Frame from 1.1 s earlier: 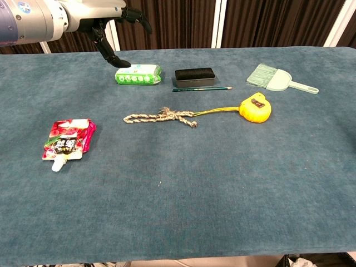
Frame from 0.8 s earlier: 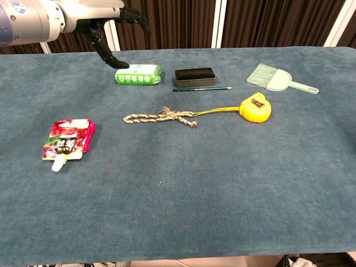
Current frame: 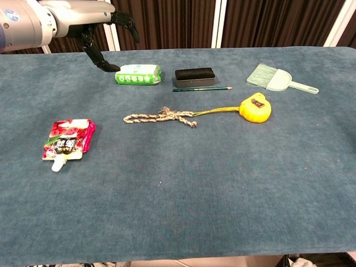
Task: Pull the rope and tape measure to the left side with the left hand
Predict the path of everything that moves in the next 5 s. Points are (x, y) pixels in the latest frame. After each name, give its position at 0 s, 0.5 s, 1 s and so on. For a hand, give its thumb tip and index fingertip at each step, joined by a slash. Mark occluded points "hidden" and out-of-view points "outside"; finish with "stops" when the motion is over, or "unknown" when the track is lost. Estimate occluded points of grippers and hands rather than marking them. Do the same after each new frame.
knotted beige rope: (164, 117) (164, 117) (164, 117) (164, 117) (165, 117) (164, 117) (154, 109) (118, 98) (53, 92) (9, 97) (3, 102)
yellow tape measure: (255, 108) (255, 108) (255, 108) (255, 108) (255, 108) (255, 108) (249, 108) (215, 109) (153, 112) (107, 115) (86, 116)
red spouted jelly pouch: (68, 141) (68, 141) (68, 141) (68, 141) (68, 141) (68, 141) (68, 141) (68, 141) (68, 141) (67, 142) (62, 145)
left robot hand: (119, 70)/(138, 42) (109, 89)/(122, 71) (121, 116)/(128, 104) (128, 123)/(135, 113) (133, 124)/(137, 116) (128, 122)/(131, 116) (117, 111)/(120, 106) (76, 93)/(81, 89) (28, 79)/(33, 75) outside outside

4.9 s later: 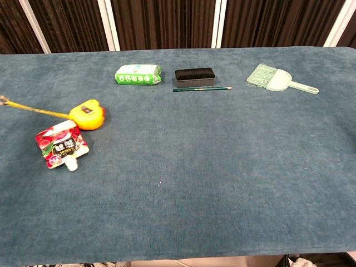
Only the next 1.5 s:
knotted beige rope: (3, 101) (4, 109) (30, 124) (36, 127)

